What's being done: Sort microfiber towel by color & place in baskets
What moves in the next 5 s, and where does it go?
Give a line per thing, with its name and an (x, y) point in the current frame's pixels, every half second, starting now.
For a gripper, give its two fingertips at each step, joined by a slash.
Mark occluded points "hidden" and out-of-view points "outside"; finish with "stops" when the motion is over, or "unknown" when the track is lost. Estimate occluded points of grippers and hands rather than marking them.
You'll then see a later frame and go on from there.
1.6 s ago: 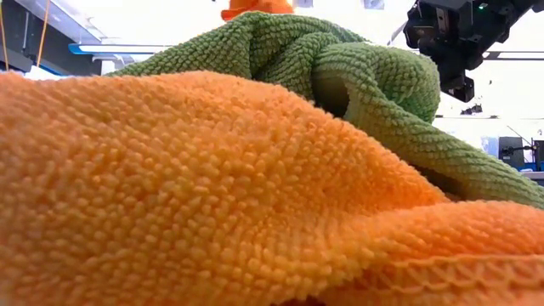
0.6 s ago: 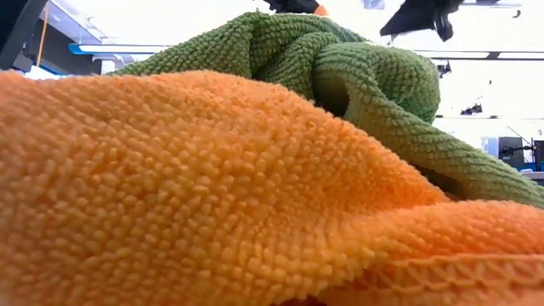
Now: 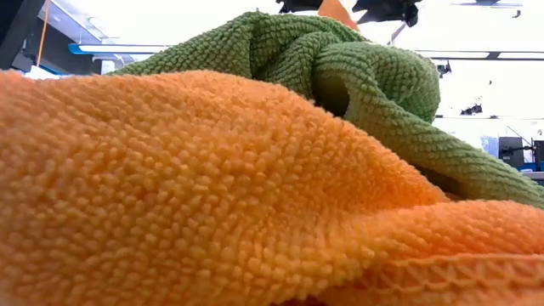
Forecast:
orange microfiber towel: (332, 47) (333, 54) (335, 61) (370, 72) (421, 94) (429, 136) (432, 148) (432, 151) hidden hidden hidden
robot's left gripper: (333, 5)/(333, 5) outside (326, 17)/(328, 13) (290, 40)/(293, 35) (280, 51)/(283, 47) (238, 44)/(241, 39) (217, 42)/(221, 37) (210, 50)/(214, 45) (208, 52)/(210, 48) (196, 84)/(198, 79) (180, 70)/(181, 63)
robot's right gripper: (352, 12)/(357, 23) (323, 30)/(329, 39) (335, 40)/(335, 40) (379, 46)/(379, 46) (419, 70)/(419, 70) (419, 109)/(419, 109) (412, 147)/(412, 147) (411, 136)/(418, 137) (422, 109)/(424, 109) (394, 70)/(394, 70) (354, 55)/(354, 55)

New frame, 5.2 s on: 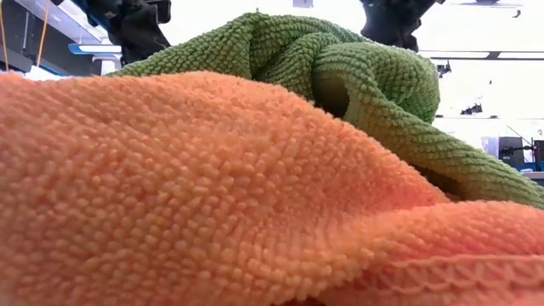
orange microfiber towel: hidden hidden hidden hidden hidden hidden hidden hidden (117, 36) (152, 47) (209, 48)
robot's left gripper: (177, 69)/(177, 62) (172, 60)/(169, 54) (150, 44)/(149, 41) (25, 104)/(25, 104) outside (4, 120)/(13, 115) (10, 156)/(11, 150) (5, 210)/(5, 210) (113, 26)/(113, 26) (168, 8)/(168, 8) (233, 21)/(233, 21)
robot's right gripper: (348, 64)/(348, 64) (341, 68)/(341, 68) (360, 82)/(360, 82) (388, 99)/(388, 99) (384, 98)/(384, 98) (383, 98)/(383, 98) (382, 98)/(382, 98) (379, 95)/(379, 95) (378, 95)/(378, 95) (356, 77)/(356, 77) (360, 53)/(360, 53)

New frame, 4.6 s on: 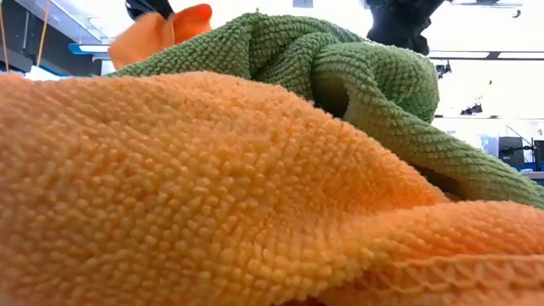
orange microfiber towel: (164, 51) (225, 47) (286, 44) (315, 43) (319, 43) (316, 43) (328, 45) (365, 50) (412, 82) (430, 118) (437, 140)
robot's left gripper: (177, 25)/(177, 25) (247, 19)/(247, 19) (282, 15)/(282, 15) (319, 9)/(319, 9) outside outside (322, 3)/(322, 1) (303, 23)/(305, 19) (257, 12)/(259, 9) (199, 15)/(202, 11) (190, 20)/(193, 16)
robot's right gripper: (357, 67)/(357, 67) (359, 52)/(359, 52) (350, 30)/(352, 35) (337, 15)/(341, 26) (320, 23)/(324, 31) (311, 15)/(313, 21) (324, 28)/(324, 28) (364, 26)/(364, 26) (419, 49)/(419, 49) (429, 94)/(429, 94) (433, 130)/(433, 130)

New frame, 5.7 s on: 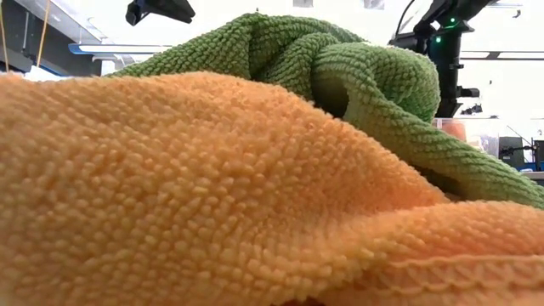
robot's left gripper: (192, 21)/(194, 17) (192, 21)/(194, 17) (192, 21)/(194, 17) (191, 21)/(194, 17) (191, 20)/(193, 16) (189, 10)/(190, 5) (165, 1)/outside (147, 11)/(144, 6) (134, 16)/(132, 10) (136, 17)/(134, 11) (139, 16)/(136, 10)
robot's right gripper: (437, 137)/(437, 137) (447, 156)/(447, 156) (442, 134)/(452, 135) (435, 95)/(440, 96) (418, 72)/(418, 72) (355, 52)/(355, 52) (300, 91)/(300, 91) (291, 138)/(292, 140) (312, 199)/(310, 198) (315, 207)/(315, 207) (295, 94)/(295, 94)

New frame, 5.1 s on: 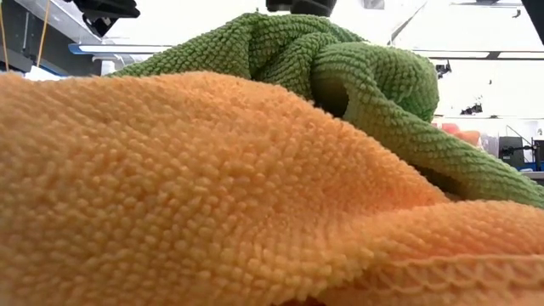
green microfiber towel: (327, 106) (327, 106) (327, 106) (327, 106) (327, 106) (327, 106) (327, 106) (327, 106) (326, 107) (320, 111) (314, 115)
robot's left gripper: (140, 15)/(137, 9) (147, 14)/(145, 9) (150, 19)/(149, 14) (153, 24)/(153, 19) (156, 32)/(156, 27) (154, 30)/(153, 25) (155, 28)/(154, 23) (209, 15)/(209, 13) (296, 26)/(299, 12) (277, 108)/(277, 101) (248, 197)/(243, 199)
robot's right gripper: (293, 75)/(293, 75) (263, 56)/(263, 56) (258, 116)/(258, 116) (261, 117)/(264, 118) (285, 96)/(287, 97) (309, 71)/(310, 71) (343, 61)/(343, 61) (428, 63)/(428, 63) (444, 58)/(444, 58) (448, 68)/(448, 68) (448, 69)/(448, 69)

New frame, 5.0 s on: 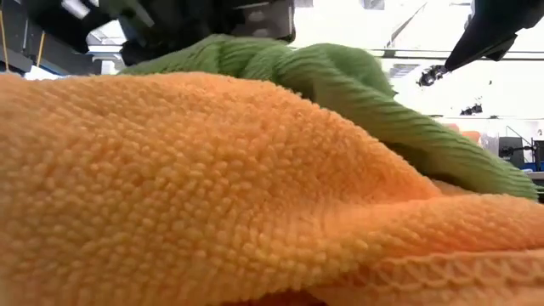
green microfiber towel: (314, 115) (305, 94) (267, 70) (243, 66) (248, 91) (258, 119) hidden hidden hidden hidden hidden
robot's left gripper: (248, 197)/(243, 199) (267, 30)/(267, 30) outside outside (247, 26)/(247, 26) (243, 92)/(243, 92) (260, 140)/(260, 140) (255, 166)/(255, 166) (260, 166)/(261, 166) (261, 157)/(268, 153) (247, 101)/(253, 97)
robot's right gripper: (448, 69)/(448, 69) (448, 69)/(448, 69) (438, 67)/(438, 67) (425, 62)/(425, 62) (416, 67)/(416, 67) (413, 70)/(413, 70) (414, 71)/(414, 71) (415, 72)/(415, 72) (415, 72)/(415, 72) (415, 72)/(415, 72) (419, 76)/(419, 76)

